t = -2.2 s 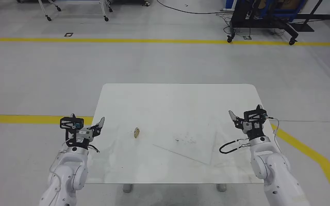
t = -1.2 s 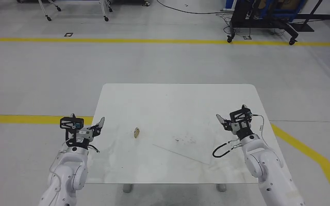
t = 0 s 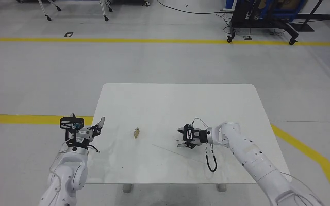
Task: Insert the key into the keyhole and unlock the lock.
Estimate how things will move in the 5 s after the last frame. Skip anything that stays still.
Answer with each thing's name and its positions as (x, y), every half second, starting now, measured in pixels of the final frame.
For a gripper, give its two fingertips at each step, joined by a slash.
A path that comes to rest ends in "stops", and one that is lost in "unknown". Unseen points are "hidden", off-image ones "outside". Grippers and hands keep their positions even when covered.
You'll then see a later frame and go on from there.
small silver key: (177, 140) (177, 140) (177, 134) (181, 129) (182, 119) (182, 112) (182, 112) (178, 116) (172, 120) (168, 123) (167, 123)
robot's left gripper: (75, 115)/(108, 119) (75, 115)/(108, 119) (75, 115)/(108, 119) (75, 115)/(108, 119) (75, 115)/(108, 119) (78, 114)/(110, 118) (140, 111)/(144, 115) (147, 114)/(146, 118) (161, 122)/(163, 127) (165, 124)/(166, 126) (166, 124)/(166, 124)
robot's right gripper: (178, 149)/(179, 130) (175, 145)/(175, 138) (176, 134)/(176, 134) (180, 128)/(180, 128) (181, 116)/(181, 116) (182, 108)/(182, 108) (182, 108)/(182, 108) (182, 108)/(182, 108) (168, 120)/(168, 119) (166, 120)/(166, 120) (165, 120)/(165, 120)

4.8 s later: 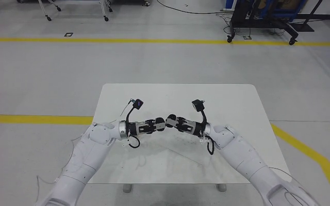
small silver key: (167, 123) (167, 123) (167, 123) (167, 123) (167, 122) (167, 124) (168, 128) (170, 132) (171, 133) (172, 135) (180, 125)
robot's left gripper: (166, 124)/(166, 125) (166, 124)/(166, 124) (164, 122)/(164, 122) (165, 124)/(166, 125) (165, 123)/(165, 123) (163, 122)/(163, 122) (164, 128)/(164, 128) (168, 133)/(168, 133) (169, 134)/(169, 134) (169, 134)/(169, 134) (156, 122)/(158, 128)
robot's right gripper: (166, 120)/(166, 120) (166, 121)/(166, 120) (166, 120)/(166, 120) (166, 120)/(166, 120) (166, 121)/(166, 121) (168, 124)/(167, 118) (179, 131)/(179, 118) (174, 134)/(174, 129) (172, 136)/(172, 133) (171, 136)/(171, 136) (186, 123)/(186, 123)

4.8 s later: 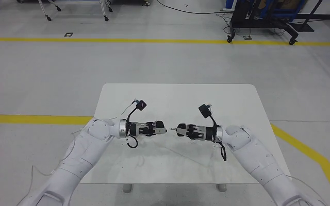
small silver key: (175, 129) (188, 119) (188, 119) (188, 119) (188, 119) (188, 119) (188, 119) (187, 117) (191, 110) (195, 102) (198, 98)
brass padlock: hidden (137, 133) (137, 133) (137, 133) (137, 133) (136, 134) (142, 125) (150, 132) (152, 121) (155, 109) (165, 101)
robot's left gripper: (164, 127)/(165, 131) (152, 118)/(155, 122) (136, 117)/(149, 133) (123, 128)/(140, 143) (133, 130)/(141, 136) (136, 130)/(137, 131) (143, 122)/(143, 122) (151, 128)/(152, 128) (158, 111)/(158, 111) (160, 105)/(160, 105) (169, 97)/(169, 97)
robot's right gripper: (176, 130)/(176, 130) (189, 120)/(189, 120) (189, 120)/(189, 120) (189, 120)/(189, 120) (189, 120)/(189, 120) (189, 120)/(189, 120) (189, 120)/(189, 120) (188, 119)/(188, 119) (196, 107)/(196, 106) (196, 103)/(196, 103) (199, 98)/(199, 98)

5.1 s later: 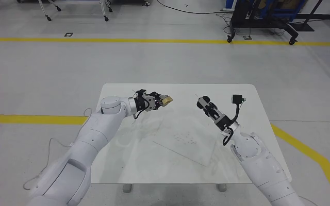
small silver key: (199, 97) (184, 113) (178, 114) (176, 113) (178, 113) (179, 113) (179, 112) (177, 113) (177, 111) (179, 107) (178, 107)
brass padlock: (166, 100) (168, 104) (170, 106) stops
robot's left gripper: (169, 97)/(169, 97) (170, 100)/(170, 100) (173, 104)/(173, 104) (173, 104)/(173, 104) (174, 106)/(174, 105) (174, 106)/(174, 105) (175, 106)/(175, 106) (175, 104)/(175, 104) stops
robot's right gripper: (199, 98)/(199, 98) (185, 114)/(185, 114) (177, 114)/(177, 114) (176, 114)/(176, 114) (179, 112)/(179, 112) (179, 112)/(179, 112) (180, 111)/(180, 111) (180, 110)/(180, 110) (180, 109)/(180, 109) (180, 103)/(180, 103) (178, 105)/(178, 105)

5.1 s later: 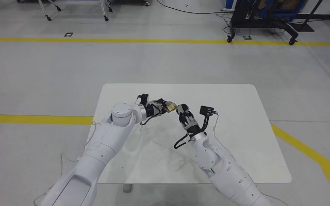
robot's right gripper: (178, 105)/(178, 105) (178, 107)/(178, 107) (176, 110)/(176, 110) (175, 111)/(175, 112) (174, 110)/(174, 110) (175, 109)/(175, 109) (176, 107)/(176, 107) (177, 107)/(177, 107) (173, 110)/(173, 110) stops

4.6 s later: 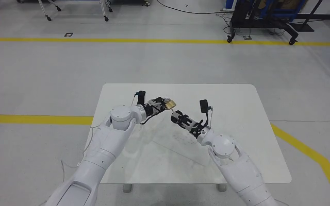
robot's left gripper: (171, 100)/(171, 100) (172, 100)/(172, 100) (172, 100)/(172, 100) (172, 101)/(172, 101) (173, 102)/(173, 102) (174, 103)/(174, 103) (172, 101)/(172, 100) (172, 104)/(172, 104) (174, 106)/(174, 106) (174, 105)/(174, 105) (172, 101)/(172, 101)
robot's right gripper: (172, 113)/(172, 113) (172, 113)/(172, 113) (173, 114)/(173, 114) (173, 113)/(173, 113) (174, 112)/(174, 113) (173, 112)/(173, 112) (176, 106)/(180, 118) (177, 107)/(178, 119) (178, 111)/(174, 115) (174, 106)/(174, 106) (175, 102)/(174, 105)

